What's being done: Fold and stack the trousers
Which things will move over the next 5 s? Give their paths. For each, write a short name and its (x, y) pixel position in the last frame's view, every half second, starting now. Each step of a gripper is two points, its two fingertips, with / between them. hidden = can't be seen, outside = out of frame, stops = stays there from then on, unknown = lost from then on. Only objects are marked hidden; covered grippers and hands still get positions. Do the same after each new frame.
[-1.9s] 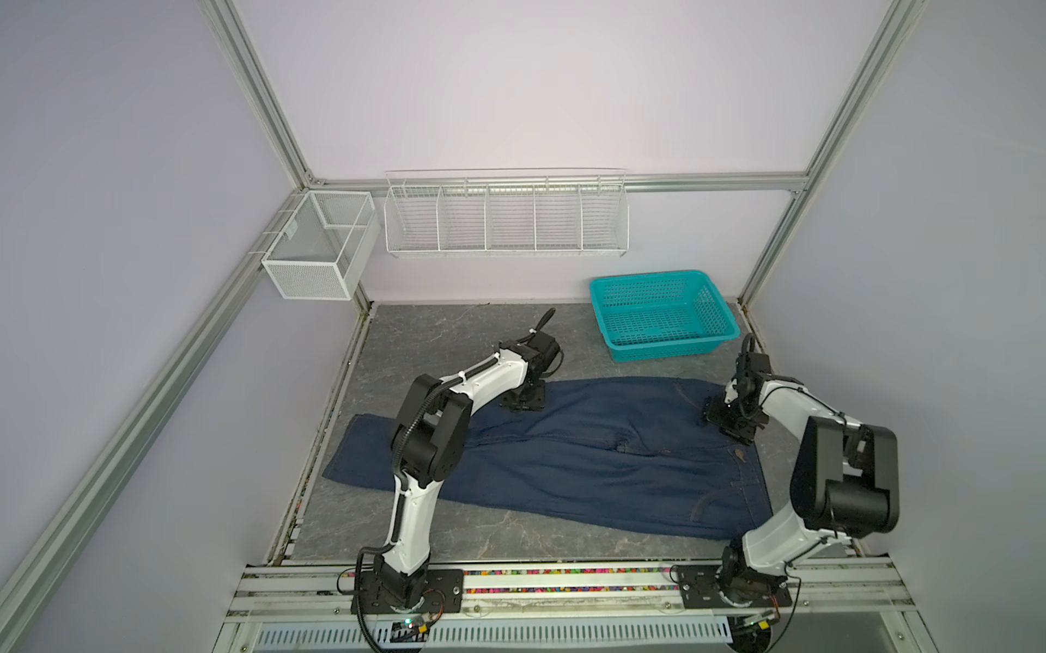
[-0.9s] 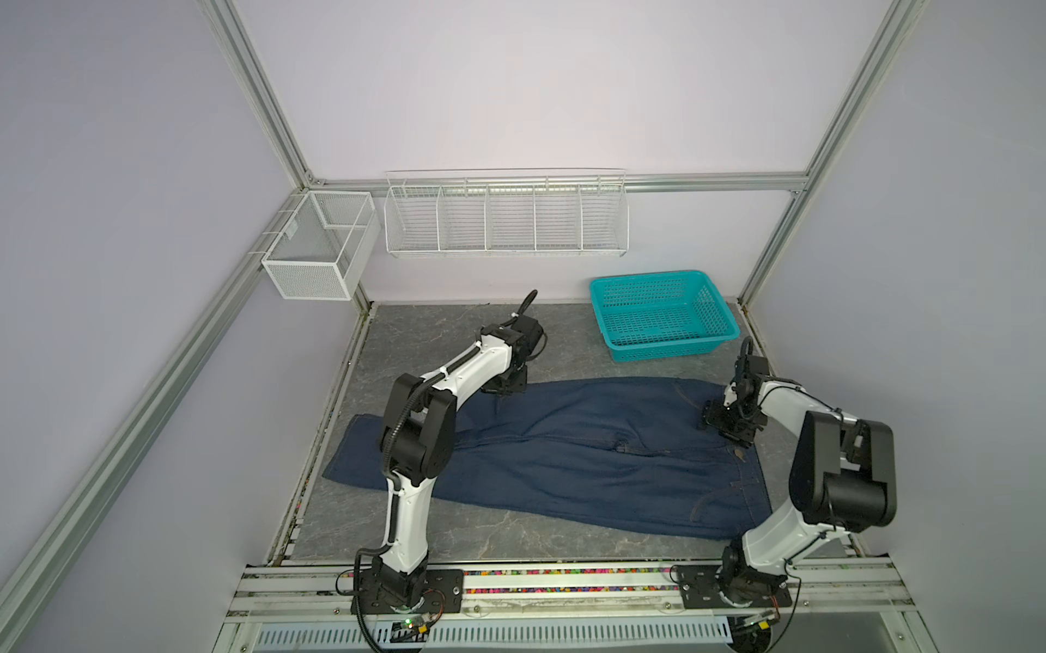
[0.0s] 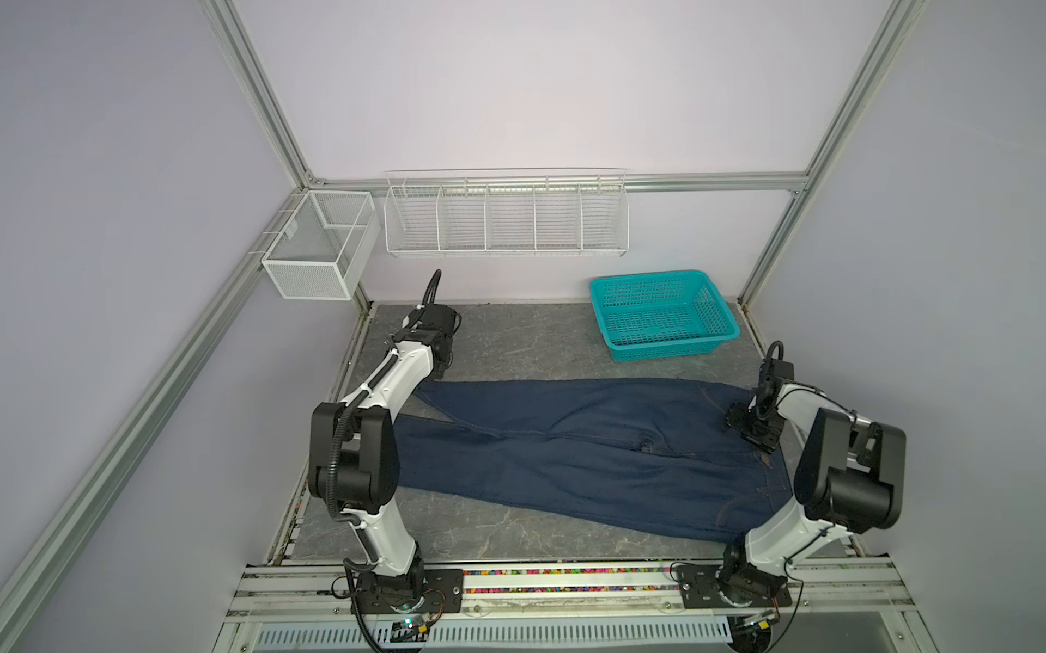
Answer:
dark blue denim trousers: (587, 452) (583, 450) (580, 447) (580, 446) (580, 446) (580, 446) (573, 441) stops
robot's left gripper: (390, 367)/(390, 367) (386, 387)/(386, 387) (385, 374)/(385, 374) (380, 392)/(387, 393) (377, 393)/(396, 391) (437, 387)/(454, 383) (427, 400)/(439, 395) (413, 400)/(431, 393) (417, 368)/(434, 355) (413, 370)/(430, 355) (400, 375)/(417, 361)
robot's right gripper: (726, 431)/(754, 446) (728, 431)/(756, 448) (728, 432)/(756, 449) (728, 432)/(756, 449) (723, 425)/(750, 442) (698, 419)/(724, 434) (678, 401)/(702, 413) (699, 391)/(725, 407) (724, 361)/(740, 384) (722, 357)/(735, 380) (721, 365)/(736, 384)

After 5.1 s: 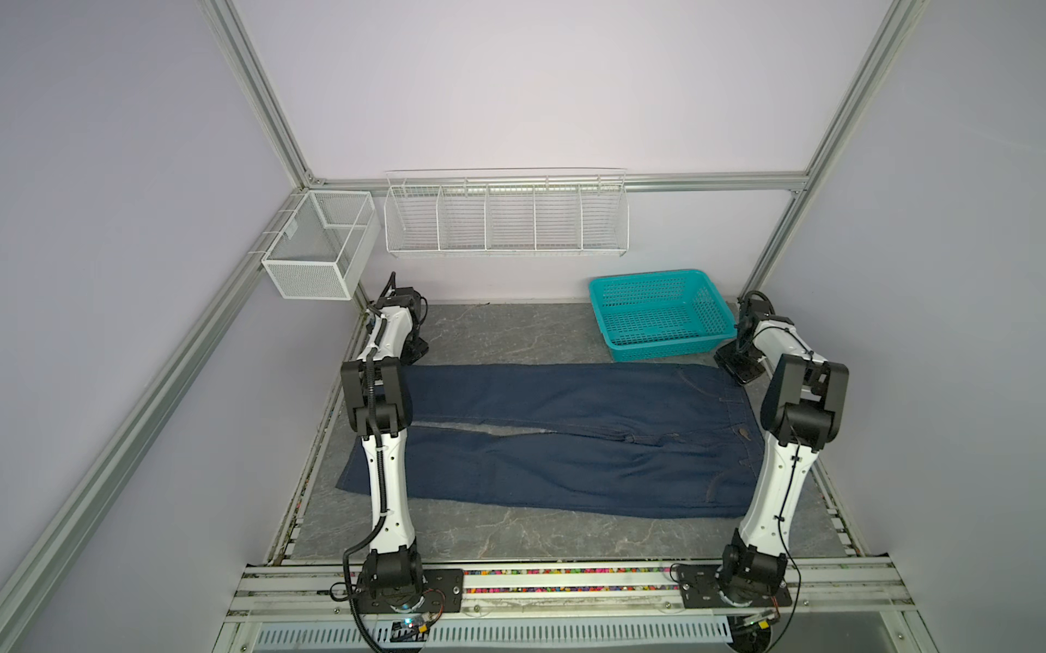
robot's left gripper: (396, 376)/(413, 362) (392, 376)/(406, 364) (398, 371)/(399, 371) (390, 355)/(390, 355) (391, 377)/(391, 377) (422, 450)/(422, 450) (429, 459)/(429, 459) (424, 434)/(424, 434) (375, 374)/(375, 374) (350, 373)/(350, 372) (360, 364)/(360, 364)
robot's right gripper: (723, 369)/(737, 385) (728, 378)/(732, 382) (725, 375)/(727, 377) (729, 359)/(731, 361) (726, 368)/(728, 370) (707, 434)/(709, 436) (695, 441)/(697, 443) (699, 400)/(701, 401) (726, 380)/(728, 382) (753, 374)/(754, 376) (774, 385)/(775, 388)

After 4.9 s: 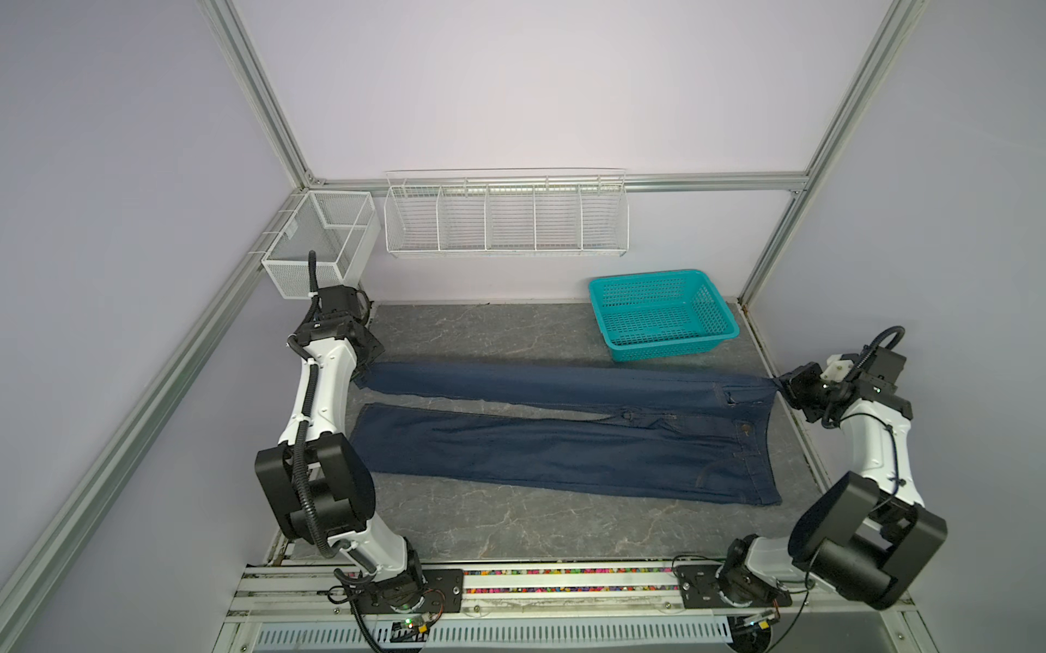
dark blue denim trousers: (570, 433) (570, 441) (568, 451) (577, 458) (579, 462) (579, 462) (579, 462) (580, 462) (584, 456) stops
robot's left gripper: (359, 363)/(359, 363) (360, 390)/(360, 390) (348, 392)/(348, 391) (354, 424)/(354, 424) (346, 432)/(346, 432) (335, 443)/(346, 433) (361, 436)/(379, 419) (403, 445)/(415, 434) (399, 457)/(413, 446) (385, 469)/(404, 454) (357, 462)/(380, 448)
robot's right gripper: (776, 381)/(777, 383) (784, 412)/(785, 415) (789, 424)/(790, 427) (771, 481)/(774, 486) (773, 491)/(778, 501) (787, 485)/(802, 511) (734, 448)/(750, 470) (718, 465)/(737, 484) (734, 457)/(755, 474) (720, 429)/(741, 443) (678, 454)/(700, 466)

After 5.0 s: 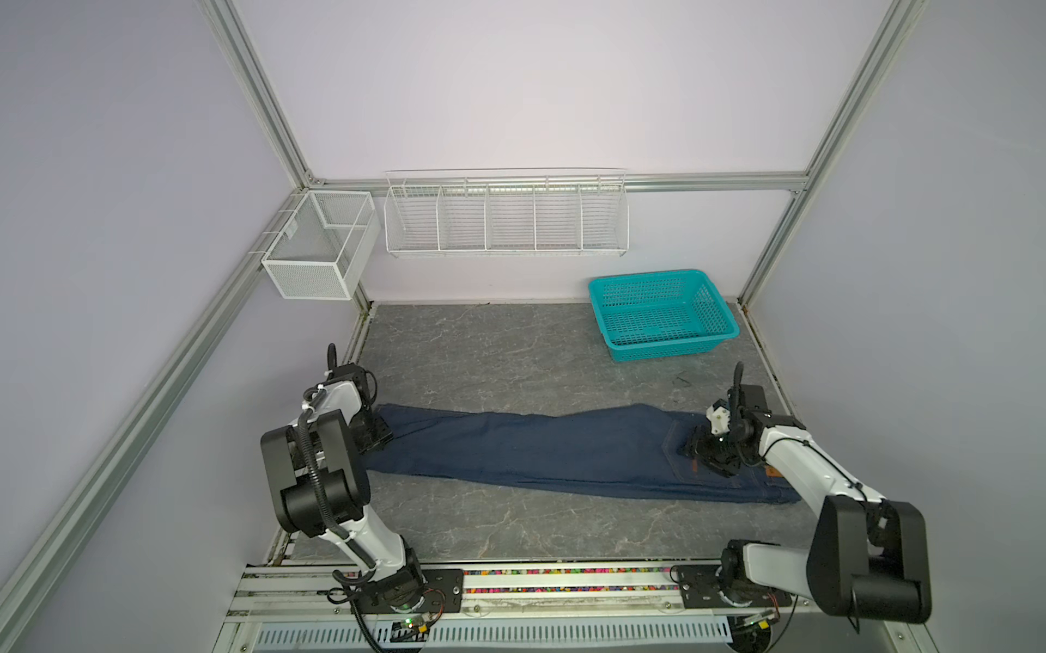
robot's left gripper: (359, 465)/(382, 450) (346, 433)/(370, 418) (359, 415)/(380, 401) (365, 423)/(378, 413) (372, 431)/(383, 423) (367, 434)/(371, 432) (365, 421)/(365, 421) (361, 407)/(362, 407) (365, 399)/(366, 398) (361, 400)/(380, 389) (348, 453)/(368, 438)
robot's right gripper: (679, 452)/(700, 464) (676, 452)/(701, 464) (644, 445)/(669, 450) (636, 459)/(662, 463) (633, 462)/(659, 466) (630, 458)/(655, 463) (628, 455)/(652, 459) (628, 456)/(652, 459) (632, 459)/(657, 462) stops

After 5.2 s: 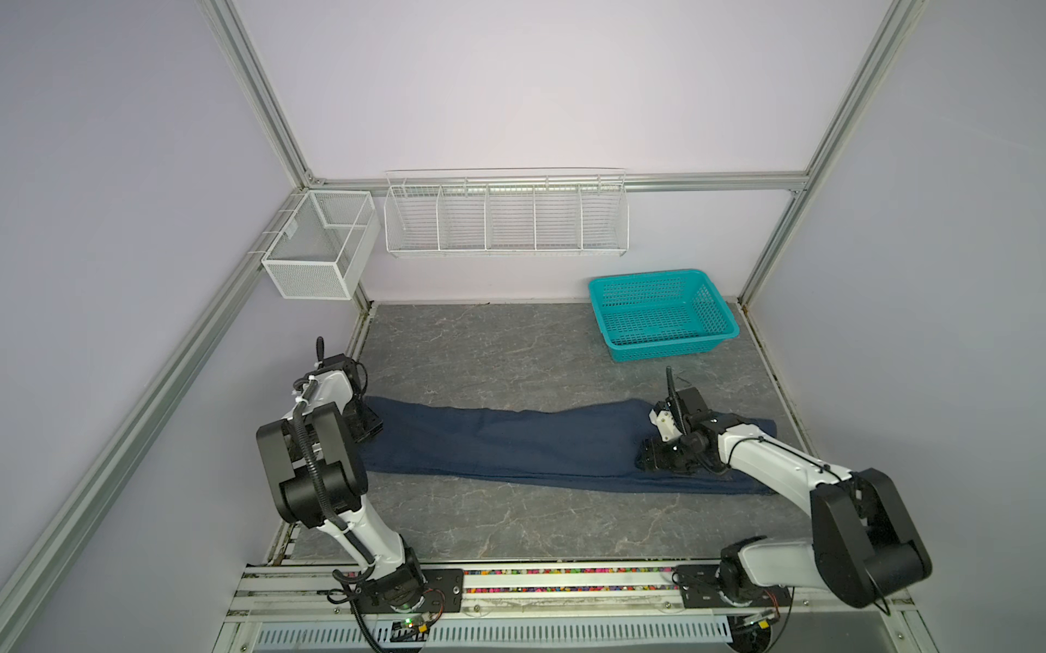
robot's left gripper: (350, 459)/(369, 444) (355, 461)/(364, 454) (353, 458)/(353, 458) (352, 467)/(352, 467) (335, 476)/(353, 464) (330, 451)/(359, 434) (363, 442)/(389, 430) (383, 436)/(387, 433) (368, 437)/(368, 437) (387, 402)/(387, 401) (488, 387)/(488, 387)
robot's right gripper: (636, 465)/(662, 467) (637, 467)/(663, 469) (638, 467)/(663, 469) (638, 467)/(664, 469) (639, 467)/(665, 470) (656, 467)/(685, 470) (654, 456)/(684, 459) (653, 444)/(683, 447) stops

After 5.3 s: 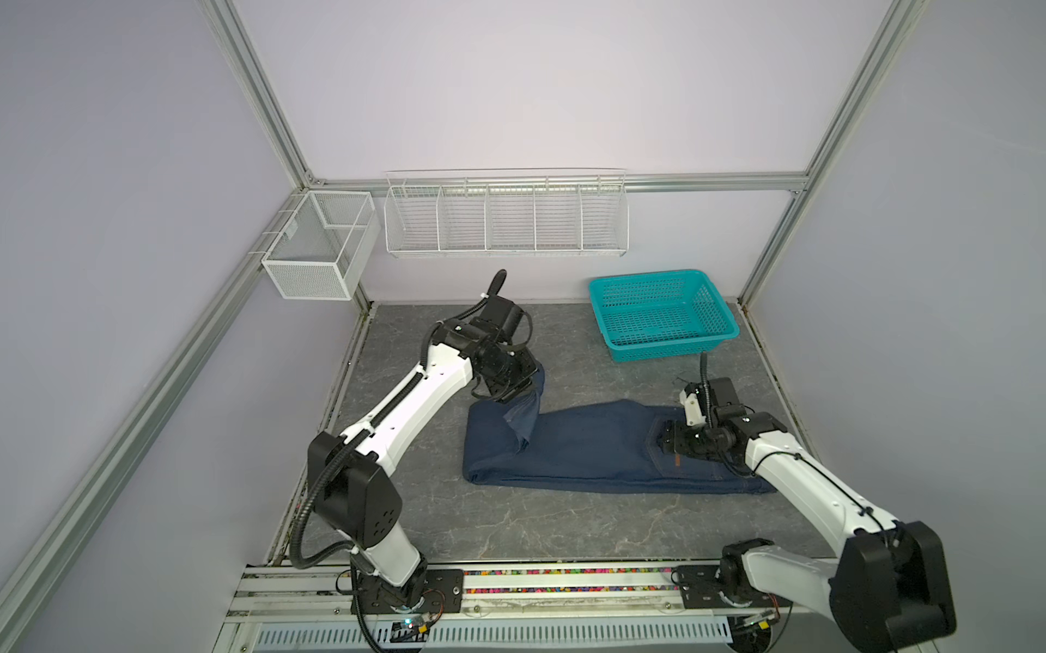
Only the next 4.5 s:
robot's left gripper: (535, 388)/(535, 388) (575, 403)/(575, 403) (589, 419)/(589, 419) (597, 426)/(605, 422) (590, 423)/(605, 418) (506, 424)/(525, 420) (465, 449)/(484, 441) (477, 453)/(494, 445) (492, 444)/(492, 444) (469, 421)/(470, 421)
robot's right gripper: (658, 441)/(687, 446) (663, 439)/(693, 445) (662, 441)/(692, 447) (660, 445)/(690, 450) (659, 437)/(687, 442) (611, 426)/(632, 425) (592, 421)/(602, 418) (602, 431)/(610, 429) (600, 431)/(611, 429) (632, 416)/(653, 416)

